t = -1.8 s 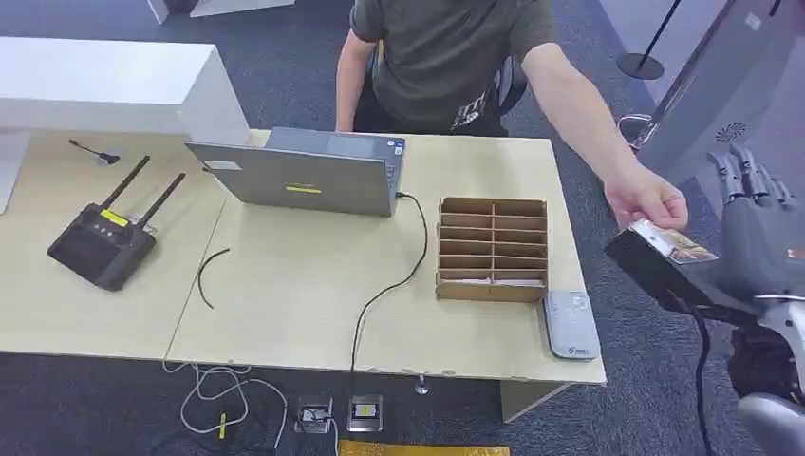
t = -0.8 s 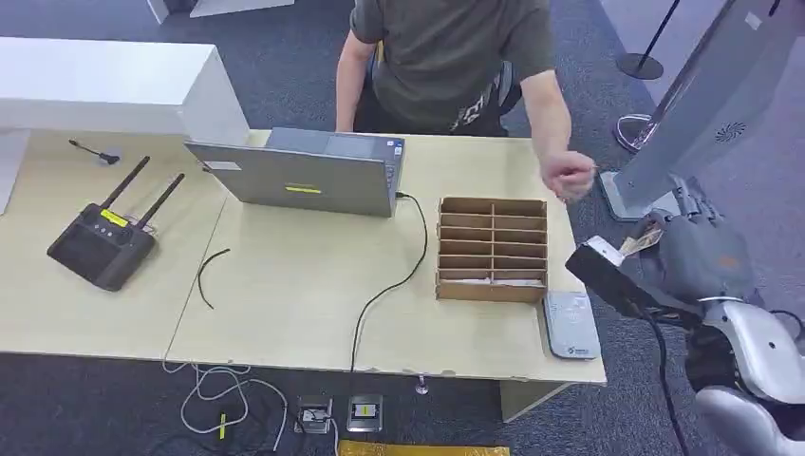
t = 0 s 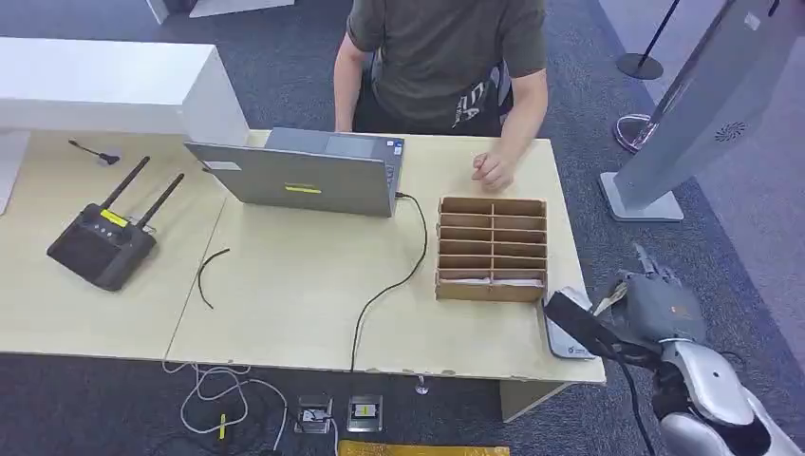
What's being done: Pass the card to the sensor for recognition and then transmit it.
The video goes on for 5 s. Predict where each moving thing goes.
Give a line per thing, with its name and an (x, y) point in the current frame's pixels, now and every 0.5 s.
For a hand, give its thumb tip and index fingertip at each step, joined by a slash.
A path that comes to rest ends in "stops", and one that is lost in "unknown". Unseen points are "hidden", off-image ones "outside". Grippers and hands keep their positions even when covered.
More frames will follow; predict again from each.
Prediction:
brown printed card: (611, 299) (605, 308) (599, 310) (593, 313) (587, 315) (582, 316) (586, 316) (635, 260) hidden hidden hidden
grey robot hand: (615, 302)/(616, 286) (607, 312)/(609, 298) (601, 316)/(599, 302) (596, 319)/(590, 307) (589, 322)/(581, 311) (585, 322)/(575, 311) (589, 322)/(580, 311) (643, 266)/(643, 248) (634, 264)/(640, 223) (626, 263)/(637, 198) (614, 268)/(631, 185)
human hand on the right: (475, 163)/(475, 176) (476, 163)/(475, 177) (477, 163)/(474, 178) (476, 163)/(474, 178) (475, 163)/(474, 177) (474, 163)/(473, 178) (473, 164)/(472, 178) (508, 140)/(514, 154) (528, 145)/(536, 158) (549, 151)/(558, 163) (545, 153)/(553, 164)

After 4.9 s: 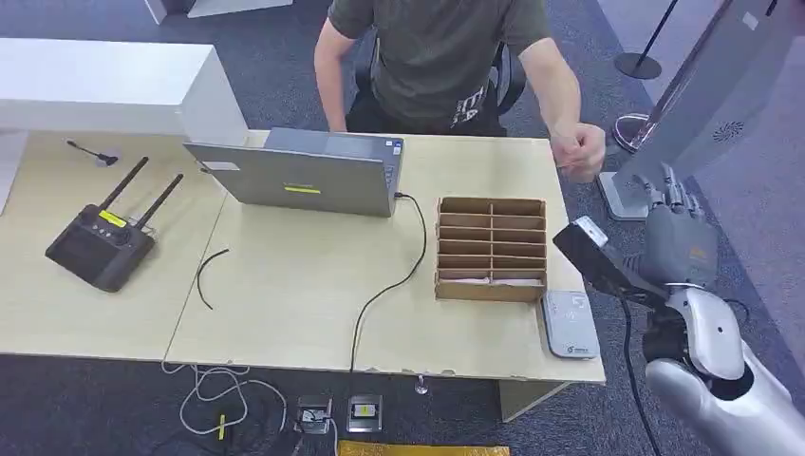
grey robot hand: (619, 262)/(635, 178) (596, 293)/(616, 214) (573, 294)/(595, 210) (547, 299)/(570, 216) (526, 309)/(548, 231) (522, 313)/(544, 237) (518, 313)/(541, 241) (511, 315)/(535, 244) (507, 316)/(530, 246) (506, 317)/(529, 249) (509, 313)/(527, 258)
human hand on the right: (565, 155)/(575, 166) (467, 146)/(468, 155) (462, 151)/(467, 162) (459, 154)/(466, 166) stops

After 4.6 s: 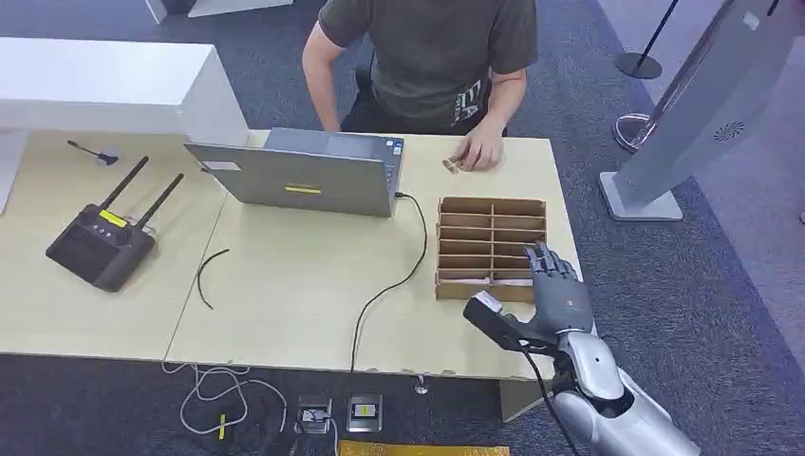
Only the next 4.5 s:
pale paper card: (517, 283) (516, 287) (514, 290) (513, 293) (519, 286) (531, 261) (554, 210) (547, 178) (521, 161) (504, 150)
grey robot hand: (506, 317)/(528, 249) (510, 312)/(527, 260) (514, 307)/(525, 271) (518, 302)/(523, 282) (519, 295)/(526, 275) (530, 271)/(536, 251) (556, 219)/(558, 200) (556, 201)/(572, 168) (540, 205)/(579, 149) (531, 207)/(584, 137)
human hand on the right: (455, 155)/(464, 168) (455, 155)/(464, 168) (455, 155)/(464, 168) (454, 155)/(464, 168) (454, 156)/(464, 168) (476, 162)/(483, 176) (530, 178)/(529, 199) (540, 173)/(534, 193) (520, 156)/(512, 168) (508, 145)/(498, 152)

